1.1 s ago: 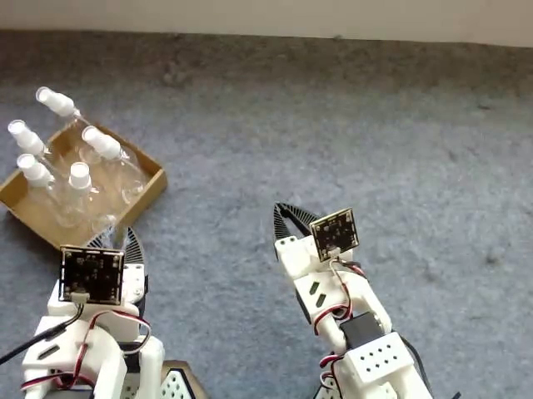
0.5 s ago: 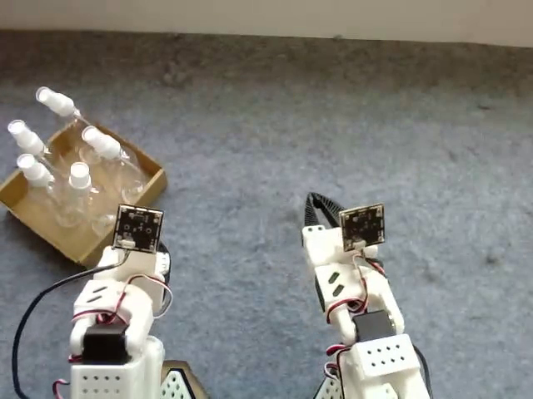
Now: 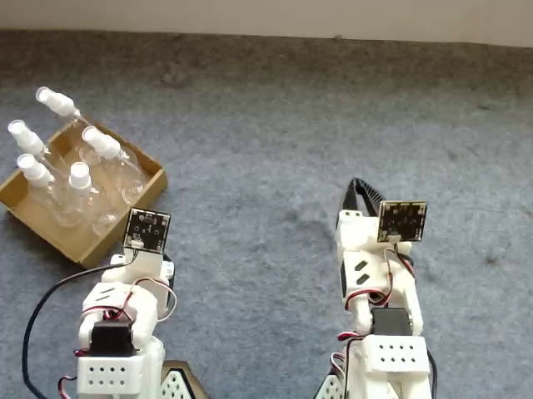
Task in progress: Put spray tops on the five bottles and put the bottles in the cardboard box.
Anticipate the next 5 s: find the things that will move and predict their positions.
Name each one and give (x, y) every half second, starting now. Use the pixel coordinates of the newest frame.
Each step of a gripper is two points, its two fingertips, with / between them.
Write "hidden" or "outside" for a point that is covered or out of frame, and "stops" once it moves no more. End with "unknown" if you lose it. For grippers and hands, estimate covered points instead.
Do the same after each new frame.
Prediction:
left gripper: (152, 256)/(160, 256) (154, 271)/(161, 271) (154, 282)/(161, 282) (150, 282)/(157, 282) (150, 282)/(157, 282) (150, 282)/(157, 282) (150, 282)/(157, 282) (150, 282)/(157, 282) (159, 283)/(166, 283) (164, 283)/(172, 283) (164, 283)/(172, 283)
right gripper: (353, 179)/(357, 179) (356, 204)/(360, 204) (363, 229)/(367, 228) (382, 247)/(386, 247) (363, 249)/(367, 248) (342, 265)/(346, 264) (342, 279)/(346, 278) stops

